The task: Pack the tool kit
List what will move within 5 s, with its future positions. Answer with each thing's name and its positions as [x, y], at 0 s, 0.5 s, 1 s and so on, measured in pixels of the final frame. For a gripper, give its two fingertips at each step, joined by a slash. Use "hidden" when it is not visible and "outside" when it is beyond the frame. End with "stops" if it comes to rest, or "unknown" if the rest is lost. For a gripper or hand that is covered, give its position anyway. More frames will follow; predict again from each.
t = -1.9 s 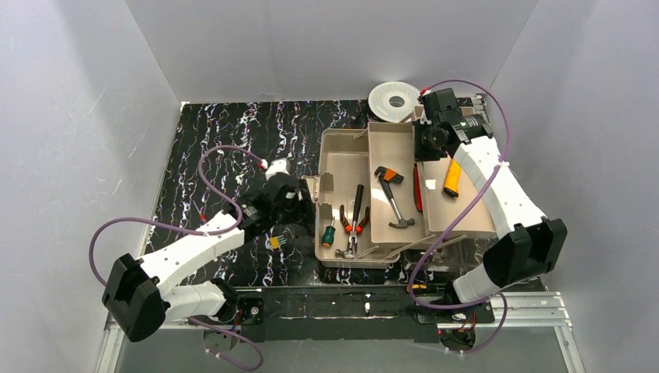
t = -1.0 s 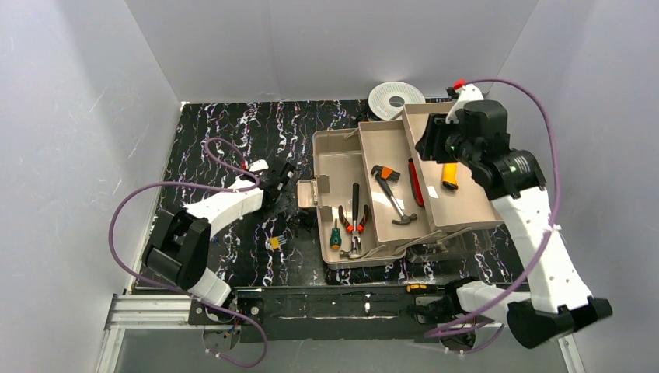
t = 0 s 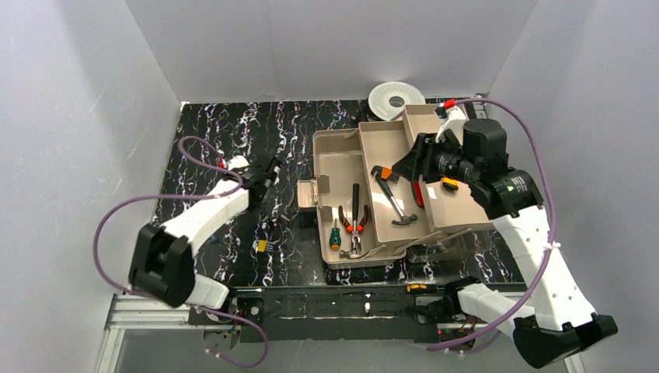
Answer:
black-handled pliers: [270, 183] [287, 191] [303, 196] [325, 181] [351, 163] [395, 129] hidden hidden [435, 142] stops
robot's left gripper: [260, 208]/[261, 208] [258, 192]/[259, 191] [287, 186]/[288, 185] [295, 183]/[296, 182] [284, 190]/[304, 179] [285, 192]/[307, 186] [292, 196]/[313, 189] [300, 216]/[324, 210] [301, 225]/[325, 223] stops
robot's right gripper: [393, 166]/[406, 164] [336, 191]/[347, 184] [309, 188]/[320, 181] [311, 177]/[312, 176] [346, 165]/[348, 164] [444, 118]/[448, 118] [439, 135]/[447, 131] [424, 135]/[457, 127] [428, 146]/[455, 142] [432, 132]/[454, 130] [440, 132]/[465, 132]

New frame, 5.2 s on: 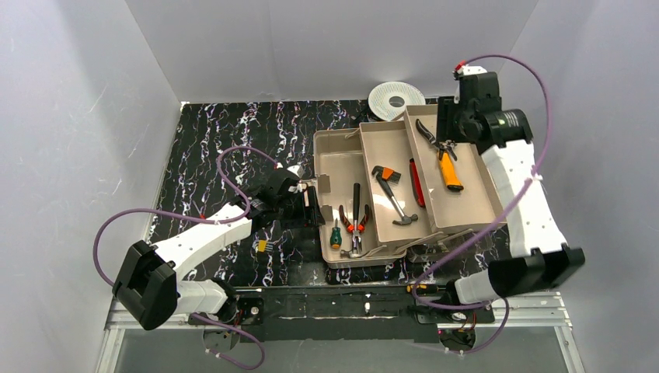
beige toolbox with translucent lid: [402, 188] [402, 188] [402, 188] [402, 188] [402, 188] [402, 188] [396, 190] [373, 191] [356, 190] stops
black-handled pliers: [438, 140] [438, 140] [439, 141] [439, 141] [439, 142] [439, 142] [439, 146] [415, 144] [393, 140] stops
yellow utility knife: [450, 172] [450, 173] [440, 182] [434, 187] [434, 187] [434, 186] [430, 190] [404, 188] [383, 184] stops
robot's left gripper: [306, 223]/[323, 222] [314, 218]/[321, 217] [311, 216]/[319, 215] [310, 213]/[316, 212] [299, 213]/[319, 211] [306, 220]/[331, 220] [318, 229]/[318, 229] [276, 229]/[276, 229] stops
robot's right gripper: [443, 134]/[468, 133] [436, 173]/[462, 174] [428, 183]/[439, 184] [432, 181]/[461, 184] [448, 165]/[479, 172] [445, 161]/[476, 167] [460, 162]/[488, 173] [474, 160]/[499, 175] [433, 180]/[444, 195] [415, 190]/[426, 198] [429, 191]/[429, 191]

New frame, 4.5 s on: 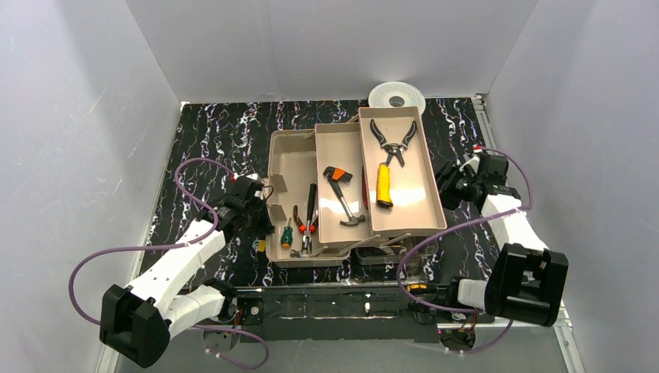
beige toolbox with translucent lid: [356, 190] [358, 188] [359, 186] [361, 183] [363, 176] [359, 171] [348, 175] [342, 181] stops
black-handled pliers: [393, 140] [395, 139] [388, 137] [375, 133] [369, 131] [360, 130] hidden [337, 149] stops
yellow utility knife: [383, 184] [385, 184] [376, 181] [360, 177] [355, 174] [348, 172] hidden [329, 190] stops
robot's left gripper: [274, 230]/[275, 230] [276, 228]/[276, 228] [278, 225]/[279, 225] [287, 225]/[287, 225] [303, 223]/[303, 222] [306, 223]/[307, 223] [306, 224]/[307, 224] [301, 217]/[305, 216] [286, 207]/[291, 206] [272, 208]/[276, 206] [277, 210]/[279, 208]
robot's right gripper: [419, 188]/[429, 197] [427, 190]/[430, 192] [438, 188]/[438, 188] [441, 164]/[441, 164] [419, 138]/[419, 138] [369, 136]/[369, 136] [317, 162]/[337, 146] [343, 153]/[377, 139] [366, 172]/[396, 165] [360, 178]/[387, 173] [357, 168]/[380, 170]

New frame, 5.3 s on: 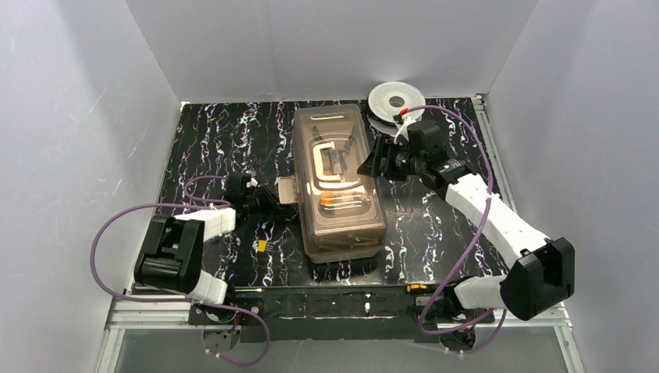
beige toolbox with translucent lid: [339, 181] [340, 181] [341, 181] [342, 181] [341, 181] [340, 181] [341, 181] [342, 180] [347, 180] [353, 179] [355, 178]
black-handled pliers: [334, 148] [336, 148] [338, 147] [339, 147] [338, 147] [339, 147] [343, 146] stops
yellow utility knife: [325, 190] [327, 190] [327, 190] [327, 190] [326, 190] [326, 189] [328, 188] [330, 188] [335, 187] [342, 186] [346, 186]
robot's left gripper: [292, 210]/[293, 210] [301, 193]/[301, 193] [296, 186]/[296, 186] [294, 175]/[294, 175] [289, 188]/[289, 188] [305, 194]/[305, 194] [302, 184]/[302, 184] [303, 182]/[303, 182] [306, 184]/[306, 184] [303, 198]/[303, 198] [309, 203]/[309, 203]
robot's right gripper: [359, 170]/[378, 172] [358, 171]/[376, 173] [361, 171]/[378, 173] [360, 171]/[378, 173] [359, 171]/[376, 173] [360, 172]/[377, 174] [362, 171]/[379, 174] [362, 171]/[379, 174] [365, 169]/[384, 172] [370, 162]/[389, 164] [369, 161]/[388, 163]

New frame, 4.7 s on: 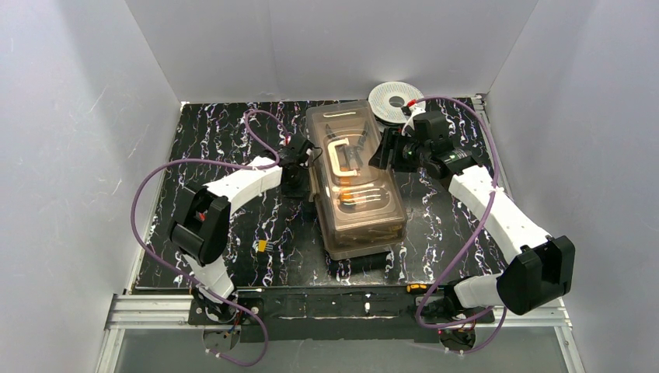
beige toolbox with translucent lid: [355, 178] [355, 178] [357, 175] [371, 172] [392, 172] [400, 176] [380, 171] [343, 165] stops
black-handled pliers: [347, 144] [346, 144] [346, 142] [366, 137] [387, 138] [401, 144] [382, 140] [341, 135] stops
yellow utility knife: [345, 186] [346, 186] [348, 184] [364, 180] [395, 180] [412, 184] [391, 178] [352, 169] stops
silver wrench: hidden hidden hidden hidden hidden [347, 204] [334, 203] [304, 201] stops
robot's left gripper: [303, 199]/[303, 199] [311, 203]/[311, 203] [321, 204]/[321, 204] [318, 199]/[318, 199] [329, 189]/[330, 189] [351, 193]/[352, 194] [361, 196]/[362, 197] [328, 188]/[329, 187] [291, 177]/[293, 177] [231, 185]/[260, 178] [218, 186]/[247, 181]
robot's right gripper: [370, 162]/[389, 164] [369, 160]/[387, 162] [371, 155]/[388, 158] [373, 155]/[390, 159] [397, 156]/[408, 163] [423, 154]/[433, 161] [431, 165]/[444, 172] [388, 150]/[402, 155] [370, 145]/[390, 152] [421, 181]/[449, 183] [439, 190]/[464, 194]

